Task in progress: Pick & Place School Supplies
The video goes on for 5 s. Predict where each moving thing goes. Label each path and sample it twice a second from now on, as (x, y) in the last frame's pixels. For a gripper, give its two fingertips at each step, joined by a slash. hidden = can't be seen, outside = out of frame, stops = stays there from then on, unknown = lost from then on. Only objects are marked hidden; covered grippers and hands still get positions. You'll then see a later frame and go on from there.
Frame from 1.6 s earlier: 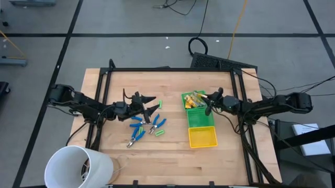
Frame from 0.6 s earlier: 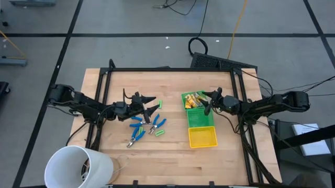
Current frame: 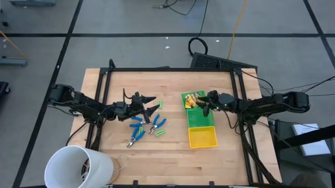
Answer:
robot's right gripper: (196, 102)/(198, 98) (196, 103)/(198, 99) (194, 100)/(196, 97) (192, 107)/(193, 102) (200, 93)/(205, 89) (203, 94)/(207, 91) stops

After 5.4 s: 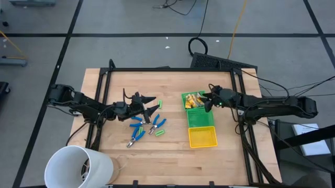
robot's right gripper: (200, 98)/(203, 95) (195, 107)/(195, 102) (199, 129)/(197, 123) (207, 147)/(203, 140) (207, 150)/(203, 143) (209, 154)/(204, 147) (209, 154)/(204, 147) (208, 154)/(204, 147) (208, 154)/(204, 147) (205, 146)/(202, 140) (206, 134)/(203, 128)

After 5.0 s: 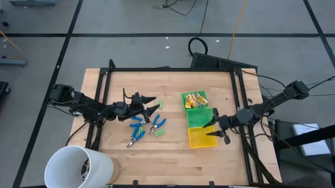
robot's left gripper: (157, 98)/(160, 105) (157, 98)/(160, 105) (157, 98)/(160, 105) (157, 98)/(160, 105) (156, 97)/(160, 105) (156, 97)/(160, 105) (156, 94)/(160, 102) (159, 99)/(161, 106) (157, 107)/(160, 116) (150, 101)/(156, 107) (135, 95)/(139, 102)
robot's right gripper: (206, 134)/(203, 128) (209, 129)/(207, 122) (212, 127)/(210, 121) (212, 127)/(210, 120) (212, 127)/(210, 120) (212, 127)/(210, 120) (212, 126)/(210, 120) (212, 127)/(210, 120) (213, 126)/(210, 120) (211, 122)/(210, 115) (211, 122)/(209, 116)

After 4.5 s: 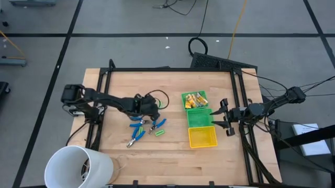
small light green eraser: hidden hidden hidden hidden hidden hidden hidden (169, 98) (177, 104) (181, 105) (181, 105)
robot's left gripper: (150, 101)/(156, 107) (135, 95)/(139, 102) (138, 95)/(139, 103) (138, 99)/(139, 107) (138, 104)/(139, 108) (140, 103)/(141, 105) (149, 95)/(149, 97) (169, 95)/(169, 97) (177, 101)/(176, 103) (180, 101)/(179, 103) (180, 101)/(179, 103)
robot's right gripper: (211, 122)/(210, 115) (211, 122)/(209, 116) (211, 122)/(209, 116) (213, 125)/(210, 119) (213, 125)/(210, 119) (213, 125)/(210, 119) (211, 124)/(210, 117) (203, 114)/(204, 108) (192, 109)/(194, 104) (181, 109)/(184, 102) (180, 108)/(181, 103)

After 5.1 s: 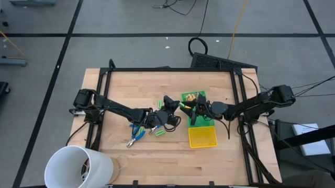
small light green eraser: (181, 105) (181, 105) (182, 107) (191, 115) (199, 121) (200, 121) (201, 120) (204, 120) stops
robot's left gripper: (180, 101)/(179, 103) (179, 101)/(179, 103) (179, 104)/(180, 108) (181, 109)/(182, 114) (188, 110)/(188, 114) (182, 109)/(182, 109) (182, 107)/(182, 109) (181, 109)/(181, 110) (164, 103)/(169, 109) (157, 101)/(163, 105) (156, 104)/(163, 108)
robot's right gripper: (180, 107)/(181, 103) (180, 104)/(181, 103) (181, 106)/(181, 105) (195, 113)/(195, 112) (200, 122)/(200, 121) (201, 121)/(201, 120) (201, 121)/(201, 119) (199, 120)/(200, 114) stops

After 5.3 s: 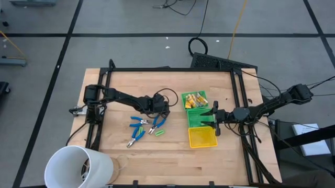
robot's left gripper: (156, 105)/(160, 108) (157, 106)/(159, 108) (165, 104)/(166, 105) (163, 101)/(165, 105) (158, 100)/(162, 108) (158, 103)/(161, 108) (160, 102)/(161, 104) (176, 102)/(175, 104) (179, 106)/(179, 108) stops
robot's right gripper: (200, 121)/(200, 115) (200, 121)/(200, 115) (200, 121)/(200, 115) (200, 121)/(200, 115) (200, 121)/(200, 115) (200, 121)/(200, 115) (200, 121)/(200, 115) (198, 116)/(199, 111) (183, 115)/(185, 108) (176, 113)/(177, 108) (176, 111)/(177, 109)

